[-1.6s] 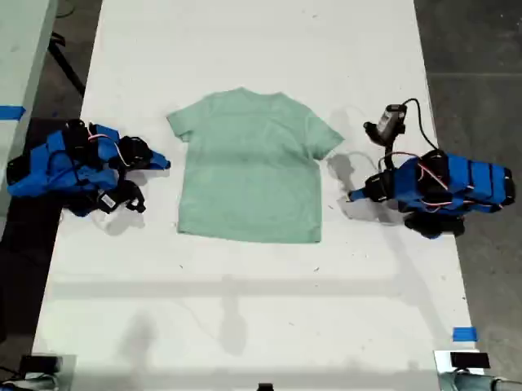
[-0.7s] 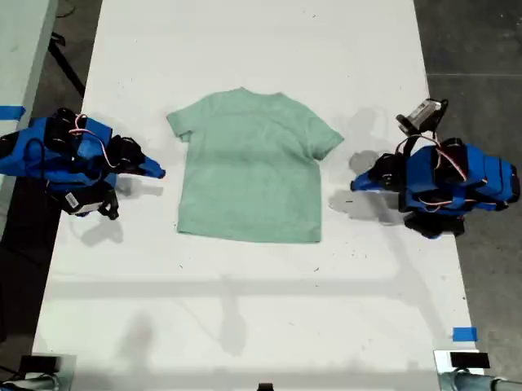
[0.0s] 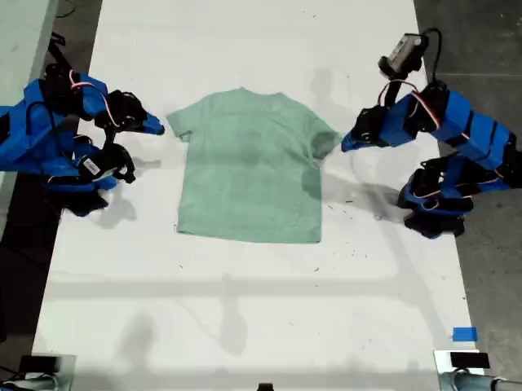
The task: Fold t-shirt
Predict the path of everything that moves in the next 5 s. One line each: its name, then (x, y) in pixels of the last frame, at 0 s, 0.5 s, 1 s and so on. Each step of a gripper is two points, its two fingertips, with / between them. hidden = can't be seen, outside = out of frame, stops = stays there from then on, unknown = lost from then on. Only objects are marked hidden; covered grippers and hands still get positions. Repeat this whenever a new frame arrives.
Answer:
robot's left gripper: (160, 133)/(160, 133) (162, 106)/(162, 106) (162, 105)/(162, 105) (162, 105)/(162, 105) (162, 105)/(162, 105) (161, 107)/(161, 107) (161, 108)/(161, 108) (160, 110)/(160, 110) (159, 112)/(159, 112) (160, 113)/(160, 113) (164, 113)/(167, 113)
robot's right gripper: (345, 147)/(345, 147) (351, 114)/(351, 114) (358, 102)/(343, 101) (354, 116)/(335, 118) (350, 128)/(333, 131) (348, 137)/(333, 140) (349, 133)/(348, 133) (330, 116)/(329, 116) (287, 122)/(286, 122) (259, 136)/(244, 137) (277, 125)/(266, 125)

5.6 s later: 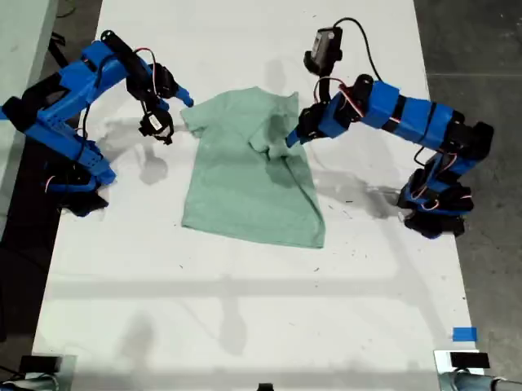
green t-shirt: (251, 169) (251, 169) (251, 169) (238, 160) (230, 156) (229, 156) (230, 157) (230, 157) (235, 159) (241, 162) (244, 164)
robot's left gripper: (170, 109)/(188, 107) (178, 114)/(195, 112) (179, 118)/(195, 116) (178, 111)/(179, 111) (194, 84)/(195, 84) (232, 102)/(233, 102) (230, 98)/(245, 96) (213, 111)/(228, 112) (198, 135)/(213, 137) stops
robot's right gripper: (300, 140)/(292, 141) (302, 146)/(293, 147) (306, 146)/(298, 147) (312, 147)/(304, 148) (320, 157)/(312, 157) (325, 170)/(317, 170) (325, 184)/(314, 186) (313, 192)/(299, 197) (305, 198)/(292, 203) (307, 197)/(307, 197) (303, 190)/(303, 190)

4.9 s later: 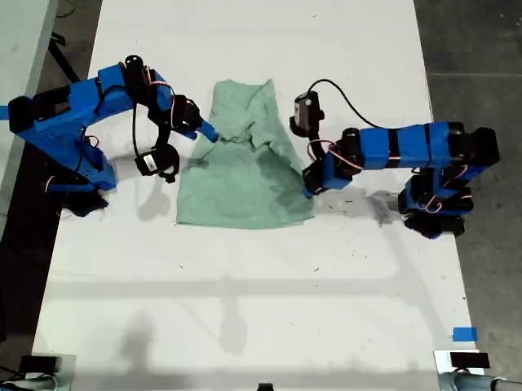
green t-shirt: (245, 164) (239, 163) (234, 162) (234, 162) (234, 162) (231, 163) (226, 165) (231, 165) (237, 165) stops
robot's left gripper: (198, 138)/(212, 140) (199, 139)/(213, 141) (189, 154)/(203, 156) (168, 195)/(183, 198) (165, 200)/(180, 202) (171, 199)/(174, 199) (167, 192)/(167, 192) (207, 204)/(207, 204) (226, 210)/(239, 214) (195, 177)/(209, 182) (173, 198)/(185, 203)
robot's right gripper: (310, 192)/(309, 192) (266, 202)/(265, 202) (262, 209)/(250, 212) (286, 188)/(276, 191) (298, 187)/(290, 190) (299, 188)/(291, 190) (297, 189)/(289, 191) (299, 189)/(292, 191) (300, 190)/(292, 192) (300, 194)/(293, 196) (290, 222)/(282, 225)

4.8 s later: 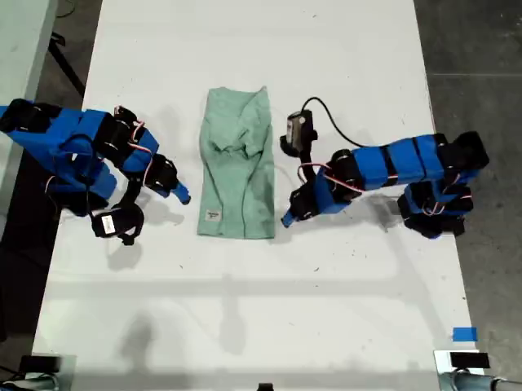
green t-shirt: (237, 165) (237, 165) (237, 165) (237, 164) (233, 172) (231, 191) (236, 174) (237, 160) (237, 157) stops
robot's left gripper: (170, 195)/(183, 200) (180, 204)/(197, 210) (192, 217)/(208, 224) (199, 225)/(200, 226) (197, 232)/(197, 232) (189, 254)/(190, 254) (202, 177)/(203, 177) (203, 144)/(204, 144) (207, 125)/(208, 125) (179, 82)/(196, 77) (160, 115)/(165, 114)
robot's right gripper: (296, 216)/(289, 218) (286, 224)/(270, 229) (284, 224)/(269, 230) (271, 225)/(268, 226) (272, 229)/(271, 229) (272, 255)/(271, 256) (261, 191)/(260, 191) (262, 152)/(261, 152) (266, 132)/(264, 133) (303, 99)/(291, 98) (352, 129)/(351, 128)

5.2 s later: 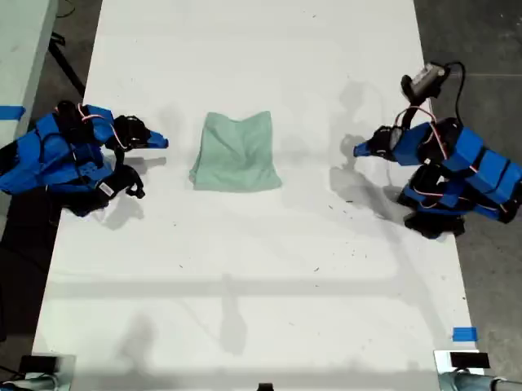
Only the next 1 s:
robot's left gripper: (163, 145)/(164, 145) (165, 159)/(165, 159) (163, 164)/(164, 163)
robot's right gripper: (357, 151)/(357, 151) (356, 175)/(356, 175) (357, 177)/(357, 176)

